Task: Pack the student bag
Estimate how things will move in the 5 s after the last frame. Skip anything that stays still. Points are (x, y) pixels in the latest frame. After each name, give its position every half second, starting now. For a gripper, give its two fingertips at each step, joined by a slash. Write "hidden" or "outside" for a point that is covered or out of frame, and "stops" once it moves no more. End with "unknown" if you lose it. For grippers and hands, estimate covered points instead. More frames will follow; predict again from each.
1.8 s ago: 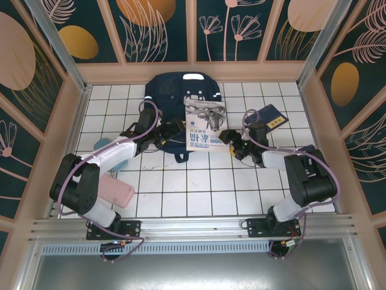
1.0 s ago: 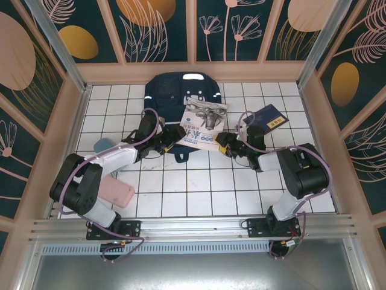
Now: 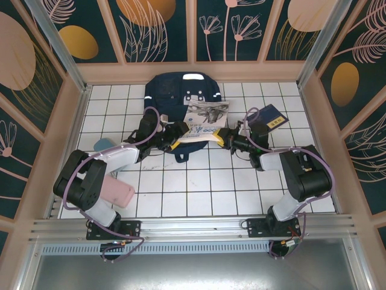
white illustrated book: (204, 121) (204, 120) (199, 114) (193, 107) (195, 110) (202, 120) (205, 123) (206, 122) (207, 121) (212, 120) (235, 110)
robot's left gripper: (180, 141)/(190, 129) (184, 138)/(190, 129) (189, 135)/(191, 133) (183, 122)/(184, 121) (188, 134)/(188, 132) (192, 132)/(193, 131) (194, 132)/(195, 130) (195, 131)/(196, 129) (195, 130)/(196, 128) (188, 139)/(195, 130) (181, 119)/(197, 117)
robot's right gripper: (213, 133)/(214, 135) (215, 130)/(215, 133) (220, 133)/(220, 135) (213, 122)/(214, 123) (213, 120)/(218, 130) (217, 132)/(221, 148) (221, 135)/(222, 152) (215, 129)/(214, 143) (219, 130)/(217, 137) (219, 130)/(219, 132) (248, 113)/(249, 115)

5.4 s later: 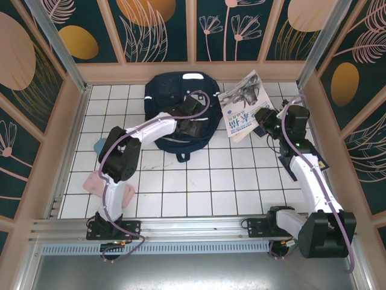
white illustrated book: (246, 105) (247, 108) (248, 112) (246, 116) (238, 123) (222, 132) (210, 132) (204, 119) (200, 114) (188, 109) hidden
robot's left gripper: (181, 125)/(195, 129) (185, 126)/(196, 134) (186, 125)/(189, 128) (187, 112)/(187, 113) (186, 101)/(186, 101) (184, 96)/(184, 96) (186, 98)/(186, 98) (186, 100)/(186, 101) (188, 99)/(188, 100) (190, 101)/(190, 102) (191, 103)/(191, 103)
robot's right gripper: (257, 112)/(258, 113) (258, 115)/(260, 118) (258, 116)/(260, 118) (261, 115)/(262, 117) (250, 127)/(251, 129) (236, 137)/(237, 139) (228, 130)/(229, 132) (227, 115)/(227, 117) (219, 115)/(219, 117) (206, 110)/(207, 112) (200, 107)/(201, 109)

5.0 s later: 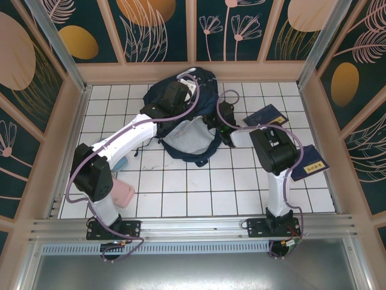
navy backpack: (183, 115) (183, 116) (183, 117) (181, 122) stops
navy notebook with yellow label: (265, 120) (265, 120) (265, 120) (265, 120) (258, 130) (246, 145) (242, 148) (242, 148) (241, 147) stops
robot's left gripper: (191, 103)/(191, 103) (190, 102)/(190, 102) (187, 107)/(187, 107) (177, 116)/(188, 118) (182, 111)/(198, 113) (194, 114)/(208, 114) (213, 121)/(226, 120) (225, 142)/(233, 142) (225, 147)/(233, 146) stops
robot's right gripper: (200, 107)/(201, 109) (198, 112)/(202, 124) (221, 122)/(229, 130) (245, 107)/(254, 116) (242, 116)/(251, 123) (230, 143)/(239, 151) (255, 140)/(262, 146) (255, 147)/(258, 149) (253, 146)/(256, 148) (252, 145)/(255, 147) (247, 142)/(250, 144)

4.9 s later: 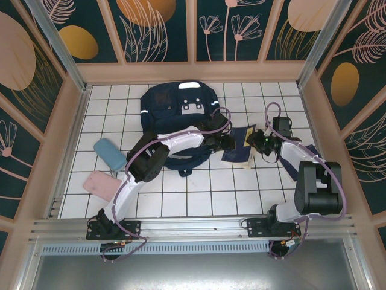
navy notebook with yellow label: (239, 145) (241, 146) (237, 124) (229, 124) (218, 116) (211, 98) (210, 92) (210, 91) (233, 98) (247, 106) (248, 115)
robot's left gripper: (224, 148)/(232, 147) (224, 147)/(234, 146) (206, 119)/(221, 115) (213, 118)/(219, 115) (211, 113)/(212, 113) (201, 92)/(202, 91) (201, 87)/(202, 86) (201, 89)/(202, 88) (197, 99)/(204, 91) (184, 126)/(199, 128) (186, 136)/(199, 145)
robot's right gripper: (247, 141)/(251, 144) (251, 144)/(251, 144) (247, 123)/(247, 123) (234, 122)/(234, 122) (234, 115)/(241, 122) (221, 113)/(224, 125) (222, 100)/(219, 112) (225, 98)/(222, 103) (235, 104)/(235, 105) (255, 118)/(255, 119) (256, 121)/(257, 122)

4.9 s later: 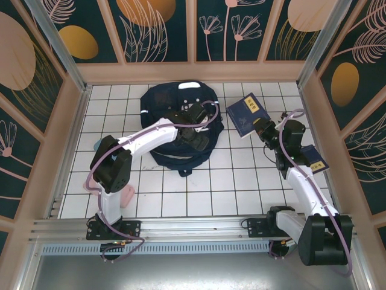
navy backpack: (181, 124) (181, 123) (180, 120) (181, 118) stops
navy notebook with yellow label: (248, 115) (248, 116) (247, 118) (240, 123) (228, 129) (216, 135) (197, 116) hidden hidden hidden hidden
robot's left gripper: (187, 134)/(201, 143) (183, 136)/(194, 146) (189, 131)/(191, 133) (191, 121)/(191, 121) (193, 107)/(193, 107) (195, 105)/(195, 105) (194, 105)/(195, 105) (193, 103)/(193, 104) (193, 103)/(193, 103) (186, 109)/(194, 111) (184, 108)/(204, 111)
robot's right gripper: (256, 121)/(256, 122) (255, 123)/(255, 124) (255, 123)/(255, 124) (254, 128)/(255, 129) (242, 142)/(243, 143) (227, 137)/(228, 137) (206, 118)/(207, 119) (195, 108)/(197, 113) (206, 114)/(210, 127) (248, 122)/(254, 133) (285, 137)/(294, 152)

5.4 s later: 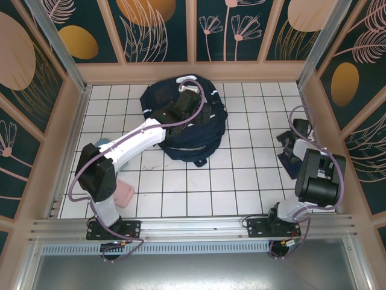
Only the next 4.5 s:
navy notebook with yellow label: (302, 161) (271, 152) (251, 151) (247, 153) (243, 154) (243, 154) (242, 152) (241, 151) (243, 149) (241, 146)
robot's left gripper: (183, 107)/(204, 110) (186, 110)/(207, 113) (199, 116)/(217, 116) (205, 122)/(220, 122) (221, 141)/(230, 140) (227, 149)/(235, 148) (224, 152)/(232, 151) (227, 152)/(233, 150) (229, 149)/(234, 147) (236, 145)/(240, 143)
robot's right gripper: (283, 140)/(292, 155) (239, 137)/(251, 147) (243, 133)/(255, 143) (236, 140)/(247, 147) (257, 143)/(265, 150) (255, 158)/(258, 160) (254, 156)/(256, 157) (254, 154)/(256, 156) (254, 153)/(256, 155) (246, 154)/(247, 156)

